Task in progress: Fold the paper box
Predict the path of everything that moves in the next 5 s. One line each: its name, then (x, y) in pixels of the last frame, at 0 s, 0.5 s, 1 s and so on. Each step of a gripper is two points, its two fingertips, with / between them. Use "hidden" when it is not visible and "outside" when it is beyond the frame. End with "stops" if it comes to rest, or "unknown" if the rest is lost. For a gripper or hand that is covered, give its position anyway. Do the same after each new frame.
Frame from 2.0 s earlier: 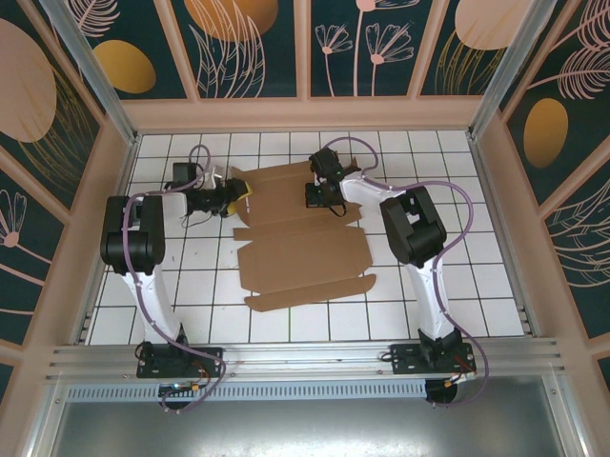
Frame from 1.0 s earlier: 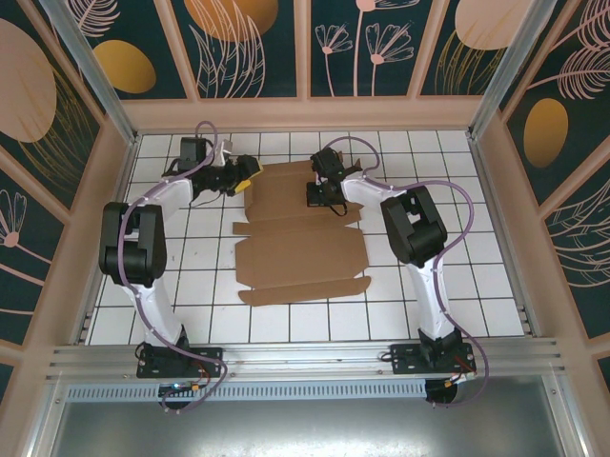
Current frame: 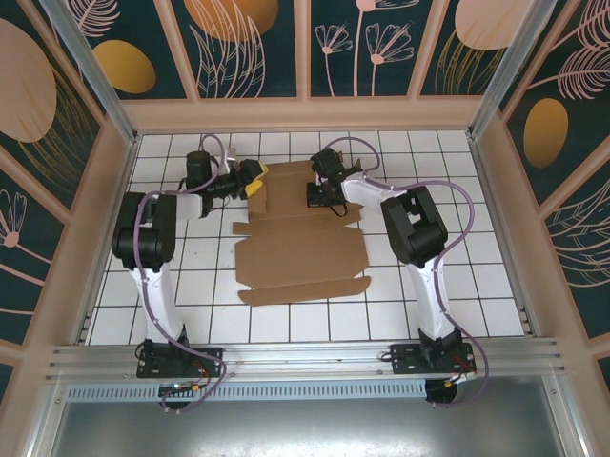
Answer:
robot's left gripper: (261, 182)/(267, 170) (278, 192)/(283, 180) (277, 182)/(282, 170) (195, 181)/(198, 176) (217, 200)/(217, 200) (230, 198)/(230, 198) (260, 187)/(260, 187) (273, 196)/(273, 196) (263, 192)/(268, 189) (213, 189)/(226, 180) (221, 193)/(221, 193)

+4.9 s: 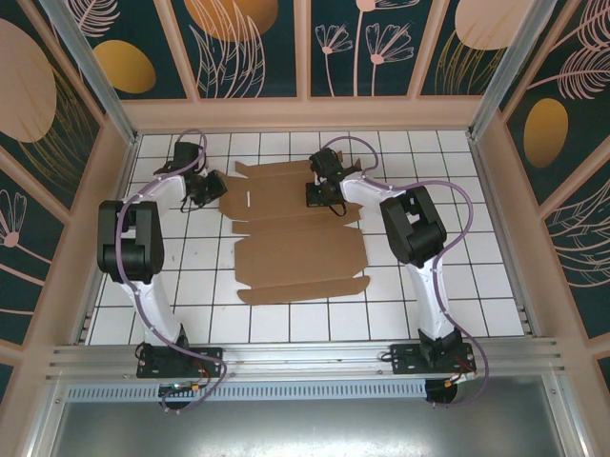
robot's left gripper: (220, 192)/(222, 191) (229, 190)/(229, 190) (235, 191)/(240, 191) (207, 189)/(227, 182) (233, 221)/(254, 213) (234, 227)/(255, 220) (247, 226)/(266, 221) (255, 226)/(274, 221) (251, 183)/(271, 179) (278, 221)/(293, 214) (284, 217)/(297, 209)
robot's right gripper: (315, 201)/(315, 201) (315, 200)/(315, 200) (315, 200)/(316, 200) (315, 200)/(316, 200) (315, 201)/(316, 201) (315, 201)/(316, 201) (315, 201)/(315, 201) (315, 201)/(315, 201) (316, 200)/(316, 200) (315, 201)/(316, 201) (321, 211)/(337, 213)

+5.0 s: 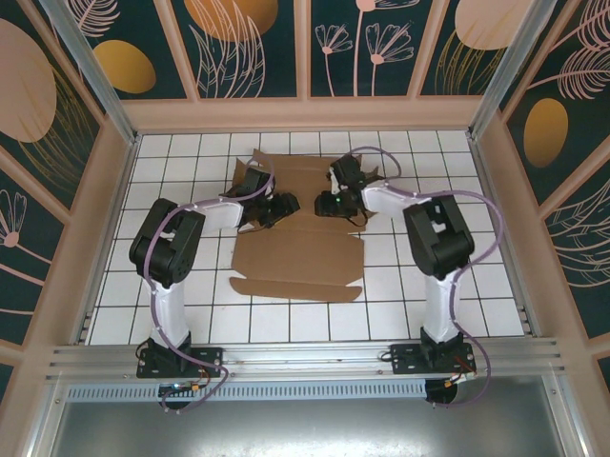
robot's left gripper: (283, 217)/(297, 209) (285, 216)/(297, 208) (285, 216)/(298, 208) (285, 216)/(298, 208) (284, 215)/(298, 208) (281, 207)/(296, 203) (278, 233)/(291, 228) (281, 223)/(294, 218) (292, 168)/(309, 153) (297, 160)/(311, 141) (291, 155)/(301, 139)
robot's right gripper: (319, 210)/(331, 211) (360, 222)/(377, 226) (355, 222)/(363, 223) (335, 218)/(344, 218) (331, 208)/(349, 209) (354, 147)/(374, 149) (346, 152)/(357, 154) (351, 162)/(351, 162) (361, 164)/(361, 164) (356, 159)/(356, 159) (360, 159)/(360, 159)

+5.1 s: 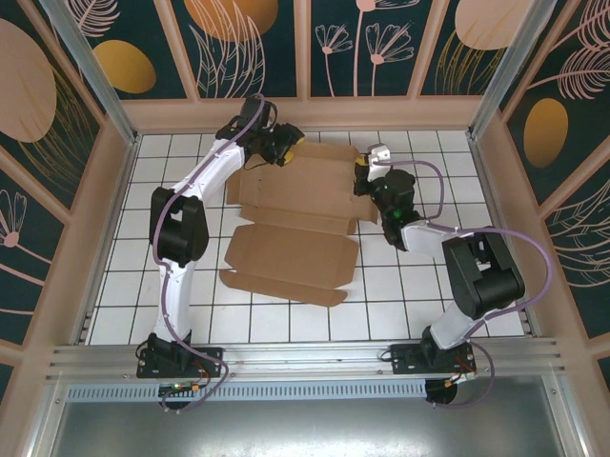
brown cardboard box blank: (295, 220) (295, 222) (295, 222) (295, 218) (293, 215) (290, 212) (288, 211) (287, 211) (286, 211) (285, 221) (286, 230)
robot's left gripper: (292, 154)/(301, 140) (295, 150)/(300, 143) (289, 164)/(301, 143) (289, 146)/(300, 127) (289, 150)/(298, 133) (292, 145)/(295, 140) (295, 162)/(295, 162) (296, 157)/(296, 157) (297, 154)/(297, 154) (291, 165)/(291, 165) (279, 177)/(279, 177)
robot's right gripper: (360, 159)/(360, 158) (359, 162)/(359, 162) (361, 163)/(362, 163) (360, 163)/(360, 163) (358, 161)/(359, 161) (354, 165)/(364, 161) (339, 160)/(361, 147) (339, 150)/(352, 146) (283, 230)/(284, 230) (286, 248)/(286, 248) (295, 245)/(295, 245)

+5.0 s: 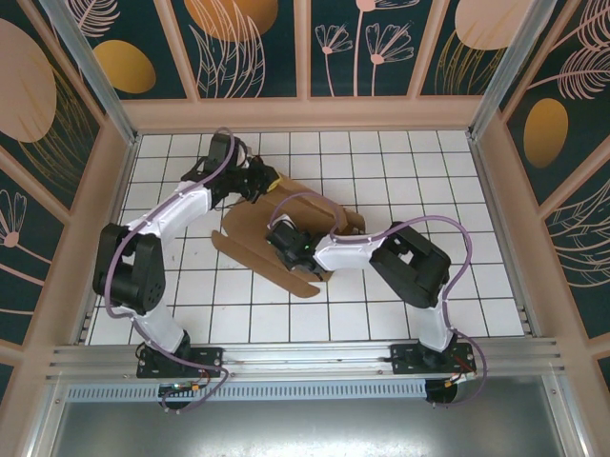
brown cardboard box blank: (286, 230) (287, 234) (290, 236) (297, 225) (278, 213) (275, 209) stops
robot's left gripper: (278, 179)/(278, 179) (271, 203)/(271, 203) (269, 214)/(269, 214) (265, 224)/(265, 224) (264, 189)/(264, 189) (264, 160)/(264, 159) stops
robot's right gripper: (295, 245)/(296, 245) (297, 247)/(297, 247) (293, 258)/(304, 247) (273, 269)/(283, 254) (294, 217)/(305, 209) (290, 220)/(294, 216) (311, 226)/(311, 226) (326, 172)/(338, 174) (320, 158)/(335, 166) (316, 156)/(326, 166) (318, 157)/(325, 165)

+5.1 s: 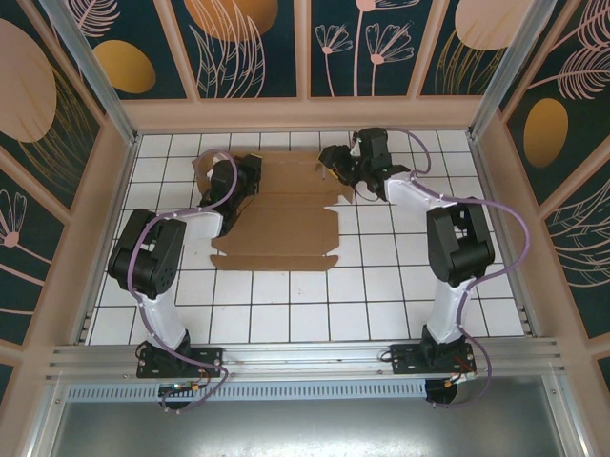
brown cardboard box blank: (274, 206) (274, 207) (275, 208) (275, 211) (274, 213) (272, 217) (272, 218) stops
robot's right gripper: (320, 158)/(329, 167) (320, 192)/(326, 194) (332, 198)/(345, 200) (321, 189)/(332, 192) (307, 195)/(316, 197) (315, 198)/(327, 198) (369, 169)/(376, 168) (345, 186)/(354, 179) (323, 199)/(331, 187) (318, 204)/(327, 189) (317, 201)/(331, 183)

